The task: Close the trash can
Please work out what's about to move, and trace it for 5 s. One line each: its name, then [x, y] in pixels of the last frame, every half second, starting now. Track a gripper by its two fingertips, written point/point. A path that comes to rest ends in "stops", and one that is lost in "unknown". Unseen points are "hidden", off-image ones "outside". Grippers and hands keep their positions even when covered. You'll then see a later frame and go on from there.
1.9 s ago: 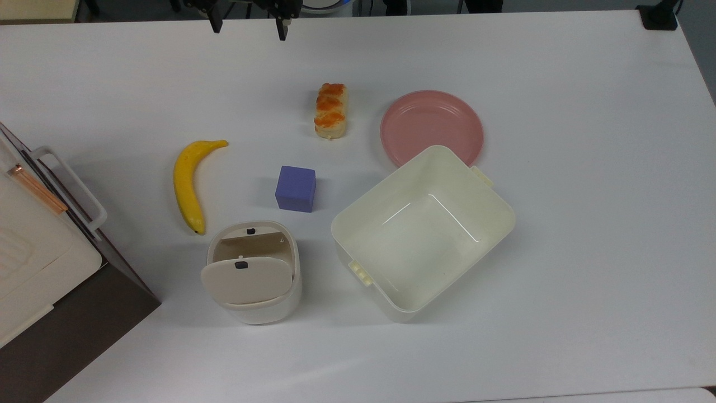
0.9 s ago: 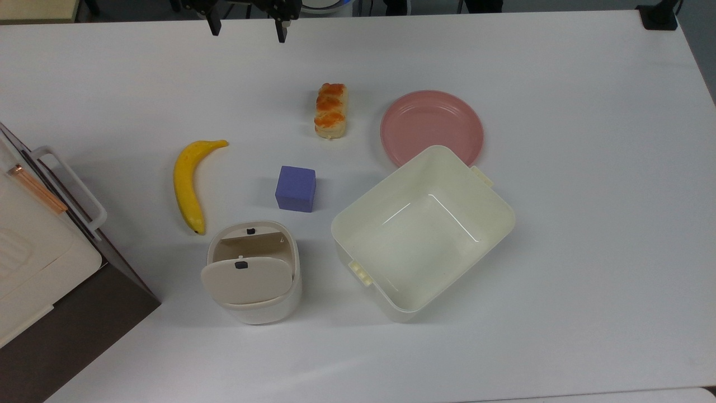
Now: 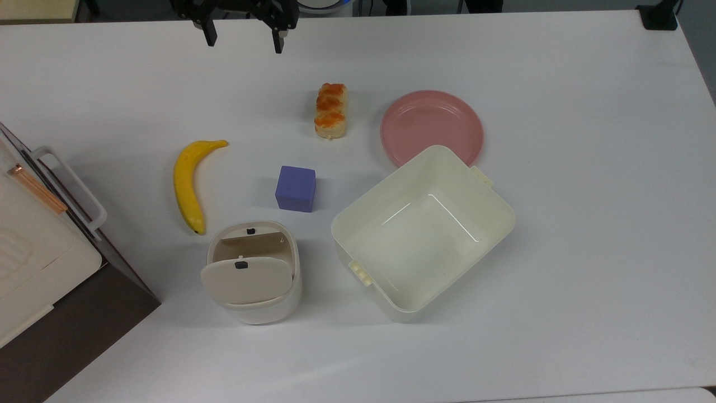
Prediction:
gripper: [217, 45]/[278, 51] [215, 54]/[276, 61] [222, 61]/[279, 66] [239, 102]/[254, 105] [222, 151]/[223, 151] [200, 204]/[201, 204] [227, 259]/[227, 259] [237, 270]/[237, 270] [230, 273]/[230, 274] [230, 264]/[230, 265] [240, 240]/[241, 240]

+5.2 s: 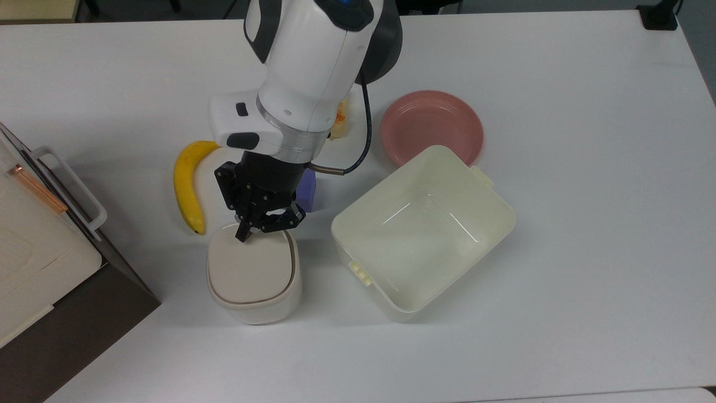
gripper: [243, 238]/[244, 238] [247, 236]/[247, 236] [248, 235]/[248, 235] [248, 233]/[249, 234] [242, 234]/[242, 234] [212, 221]/[212, 221] [191, 158]/[192, 158] [190, 107]/[230, 116] [188, 70]/[250, 81] [211, 45]/[271, 54] [216, 43]/[275, 51]

